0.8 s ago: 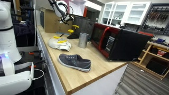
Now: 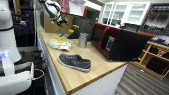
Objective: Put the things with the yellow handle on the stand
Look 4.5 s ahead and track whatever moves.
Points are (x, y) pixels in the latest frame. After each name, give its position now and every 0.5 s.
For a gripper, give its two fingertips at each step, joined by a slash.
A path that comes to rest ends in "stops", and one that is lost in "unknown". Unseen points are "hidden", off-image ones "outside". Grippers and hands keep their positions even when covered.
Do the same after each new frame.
gripper: (67, 25)/(62, 27) (65, 27)/(60, 29) (65, 27)/(59, 29) (62, 32)/(56, 32) (62, 34)/(57, 33) (61, 34)/(55, 33) (62, 29)/(56, 28) (63, 22)/(57, 22) (64, 21)/(58, 20) (65, 20)/(60, 18)

